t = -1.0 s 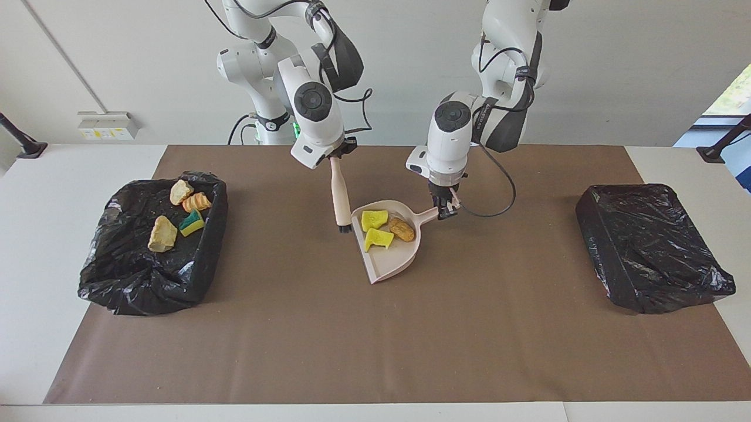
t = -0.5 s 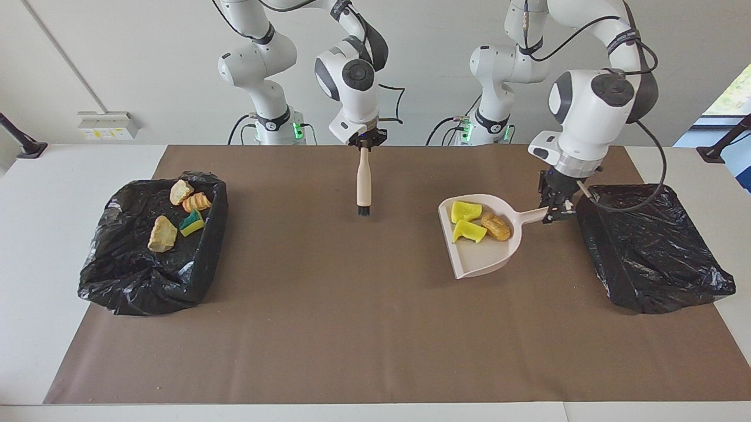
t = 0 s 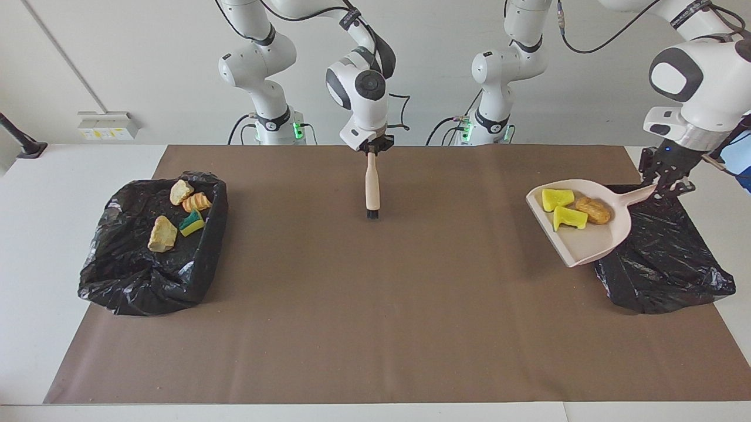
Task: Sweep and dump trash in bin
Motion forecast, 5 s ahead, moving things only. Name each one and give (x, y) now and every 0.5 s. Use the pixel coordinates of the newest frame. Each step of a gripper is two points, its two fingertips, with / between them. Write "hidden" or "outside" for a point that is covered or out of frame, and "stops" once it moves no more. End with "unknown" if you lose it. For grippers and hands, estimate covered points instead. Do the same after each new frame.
pink dustpan: (583, 219) (666, 211) (699, 211) (717, 210) (726, 213) (723, 209) (699, 213) (553, 254) (462, 274) (417, 288) (396, 293)
yellow sponge piece: (557, 199) (630, 192) (654, 195) (645, 202) (648, 207) (653, 210) hidden (654, 210) stops
notched yellow sponge piece: (569, 218) (651, 210) (678, 213) (665, 224) (669, 238) (673, 254) stops
brown bread roll: (591, 210) (671, 198) (691, 196) (674, 206) (666, 221) (672, 225) hidden (672, 225) stops
robot's left gripper: (645, 191)/(653, 200) (726, 167)/(738, 175) outside outside outside outside (712, 172)/(725, 180) (586, 197)/(599, 204) (477, 213)/(489, 217) (418, 229)/(430, 231) (392, 233)/(403, 234)
robot's right gripper: (368, 154)/(375, 154) (369, 156)/(377, 156) (368, 157)/(383, 157) (363, 163)/(392, 161) (331, 173)/(365, 173) (251, 178)/(288, 178) (186, 138)/(227, 140) (188, 124)/(230, 125) stops

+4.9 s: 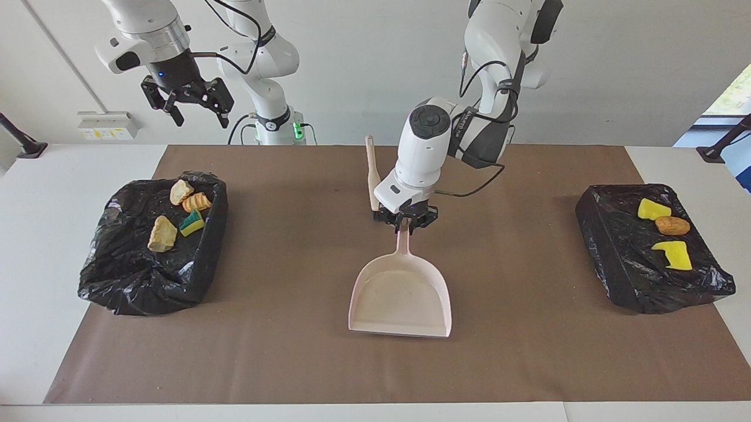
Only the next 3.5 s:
pink dustpan: (400, 292) (380, 298) stops
robot's left gripper: (397, 232)/(409, 233) (377, 244)/(388, 244) (374, 245)/(387, 245) (371, 244)/(398, 246) (419, 234)/(457, 237) (520, 184)/(563, 190) (574, 140)/(621, 145) (577, 140)/(623, 145)

